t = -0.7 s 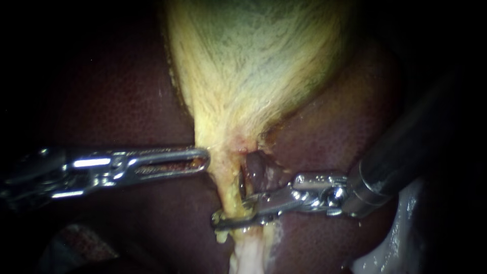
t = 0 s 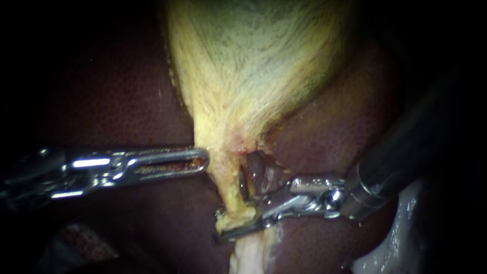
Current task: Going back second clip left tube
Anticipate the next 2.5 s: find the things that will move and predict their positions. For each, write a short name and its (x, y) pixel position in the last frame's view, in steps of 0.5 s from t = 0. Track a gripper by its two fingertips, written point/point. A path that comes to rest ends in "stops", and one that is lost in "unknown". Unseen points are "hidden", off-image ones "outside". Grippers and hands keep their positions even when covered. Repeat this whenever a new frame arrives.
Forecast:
left gripper: (208, 155)/(208, 164) (207, 154)/(207, 163) (205, 154)/(205, 163) (208, 153)/(208, 162) (221, 151)/(221, 160) (234, 149)/(234, 158)
right gripper: (218, 213)/(217, 240) (221, 194)/(223, 232) (248, 181)/(252, 224) (280, 174)/(285, 220) (289, 168)/(295, 214) (298, 162)/(305, 208)

